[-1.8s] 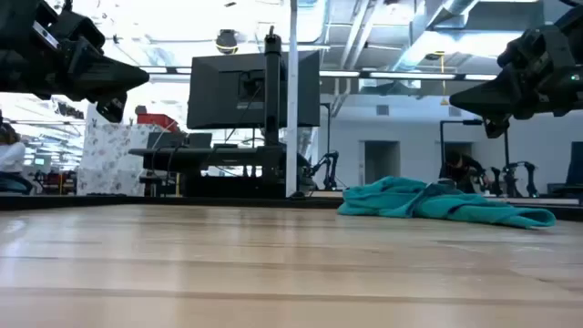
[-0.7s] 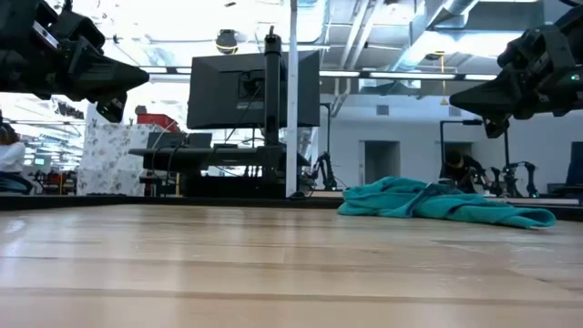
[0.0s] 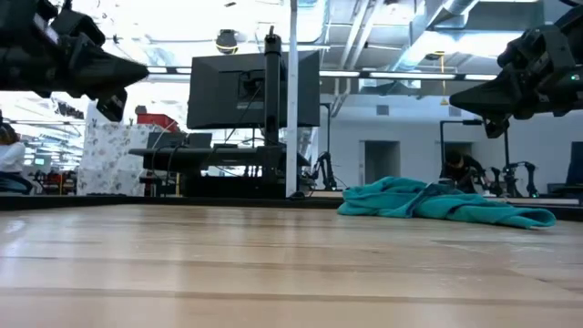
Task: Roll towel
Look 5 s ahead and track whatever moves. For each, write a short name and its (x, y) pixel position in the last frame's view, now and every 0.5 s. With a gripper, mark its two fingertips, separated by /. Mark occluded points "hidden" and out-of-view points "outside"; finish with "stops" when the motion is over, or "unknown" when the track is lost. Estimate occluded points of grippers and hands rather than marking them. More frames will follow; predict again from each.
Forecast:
teal towel: (435, 201) (435, 201) (435, 201) (435, 201) (435, 201) (435, 201) (435, 201) (435, 201) (427, 196) (405, 183) (390, 173)
robot's left gripper: (146, 71)/(146, 70) (225, 39)/(225, 39) (362, 102)/(364, 101) (376, 183)/(382, 187) (375, 185)/(381, 189) (375, 189)/(380, 193) (375, 193)/(379, 198) (370, 196)/(372, 201) (362, 200)/(362, 200) (345, 95)/(345, 95) (331, 67)/(331, 67)
robot's right gripper: (450, 103)/(450, 103) (450, 103)/(450, 103) (450, 103)/(450, 103) (450, 103)/(450, 103) (450, 103)/(450, 103) (450, 103)/(450, 103) (450, 103)/(450, 103) (450, 103)/(450, 103) (450, 103)/(450, 103) (450, 103)/(450, 103) (449, 81)/(449, 81)

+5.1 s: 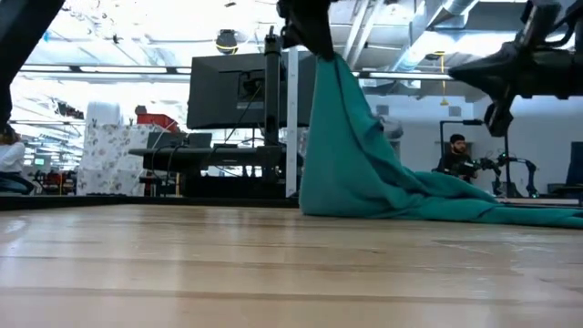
teal towel: (387, 171) (381, 168) (373, 163) (365, 158) (359, 155) (344, 150) (324, 158) (294, 218) (305, 257) (304, 258) (300, 261)
robot's left gripper: (331, 58)/(331, 58) (333, 41)/(333, 41) (333, 31)/(333, 31) (316, 18)/(316, 18) (260, 35)/(260, 35) (203, 11)/(203, 11) (54, 92)/(54, 92) outside (264, 28)/(266, 2) (404, 173)/(421, 155) (429, 265)/(452, 253)
robot's right gripper: (447, 73)/(447, 73) (434, 131)/(431, 134) (383, 167)/(383, 162) (378, 152)/(378, 148) (393, 96)/(393, 96) (433, 83)/(433, 83) outside outside outside/(581, 138) (479, 219)/(489, 222) (452, 220)/(462, 226)

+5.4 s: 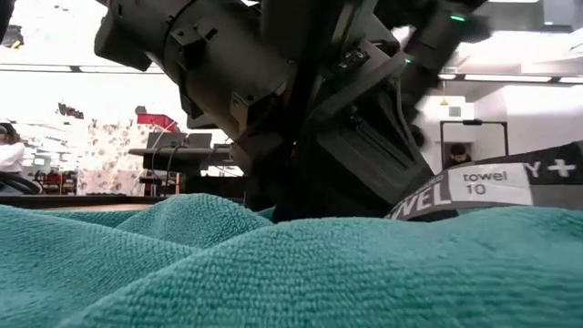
teal towel: (296, 264) (296, 262) (296, 262) (306, 256) (308, 254) (296, 260) (299, 260) (331, 258) (381, 255) (401, 253) (401, 253)
robot's left gripper: (426, 273)/(449, 262) (405, 188)/(421, 171) (351, 192)/(359, 187) (284, 233)/(284, 236) (168, 166)/(164, 168) (290, 119)/(293, 112) (216, 226)/(216, 229) (180, 198)/(180, 200) (229, 68)/(231, 57) (193, 36)/(193, 17) (290, 11)/outside
robot's right gripper: (330, 159)/(340, 165) (327, 87)/(332, 98) (479, 180)/(467, 193) (536, 265)/(519, 268) outside (572, 214)/(550, 220) outside outside outside outside outside

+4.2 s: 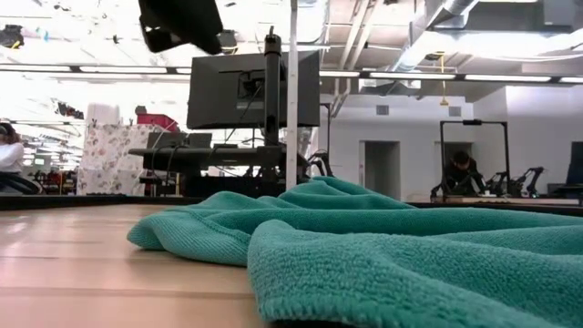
teal towel: (401, 253) (401, 253) (401, 253) (412, 249) (429, 233) (433, 237) (423, 243) (419, 244) (415, 246) (410, 249) (408, 250)
robot's left gripper: (220, 46)/(220, 30) (197, 28)/(196, 8) (325, 107)/(332, 88) (310, 228)/(317, 226) (304, 224)/(310, 223) (308, 214)/(314, 212) (303, 170)/(308, 165) (247, 190)/(247, 187) (209, 232)/(206, 233) (192, 185)/(190, 183) (225, 146)/(227, 142)
robot's right gripper: outside outside outside outside outside outside outside outside/(581, 167) outside outside (450, 110)/(460, 137)

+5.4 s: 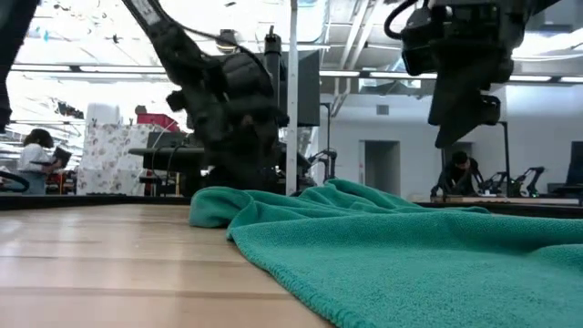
teal towel: (408, 250) (408, 248) (396, 235) (397, 214) (411, 225) (411, 220) (414, 219) (417, 219) stops
robot's left gripper: (256, 210)/(263, 198) (312, 227)/(322, 200) (341, 126)/(341, 126) (393, 48)/(393, 48) (351, 183)/(353, 170) (309, 58)/(309, 36) (280, 70)/(275, 50) (303, 90)/(305, 76) (322, 168)/(321, 163) (320, 218)/(314, 219) (345, 206)/(345, 206)
robot's right gripper: (437, 127)/(442, 147) (457, 153)/(453, 165) (494, 104)/(493, 124) (536, 88)/(525, 108) (555, 91)/(517, 118) (456, 181)/(427, 184) (469, 213)/(458, 214) (453, 81)/(452, 81) (457, 79)/(457, 79) (453, 81)/(453, 81) (452, 82)/(452, 82)

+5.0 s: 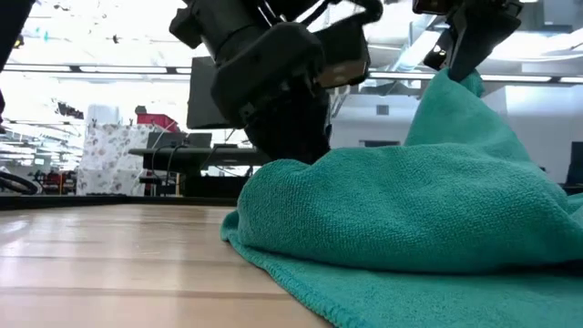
teal towel: (421, 219) (419, 219) (411, 220) (366, 201) (333, 186) (315, 173) (232, 156) (205, 195) (202, 206) stops
robot's left gripper: (345, 206)/(345, 206) (322, 222)/(317, 224) (315, 191)/(315, 191) (287, 24)/(287, 24) (279, 66)/(280, 62) outside (167, 38)/(167, 38) (145, 76)/(150, 77) (167, 121)/(171, 113) (142, 189)/(145, 185) (131, 211)/(132, 210)
robot's right gripper: (452, 82)/(452, 82) (448, 85)/(448, 85) (468, 95)/(468, 95) (486, 107)/(486, 107) (480, 105)/(480, 105) (486, 107)/(486, 107) (414, 124)/(414, 124) (395, 137)/(407, 142) (316, 141)/(327, 157) (295, 170)/(314, 185) (298, 214)/(317, 222)

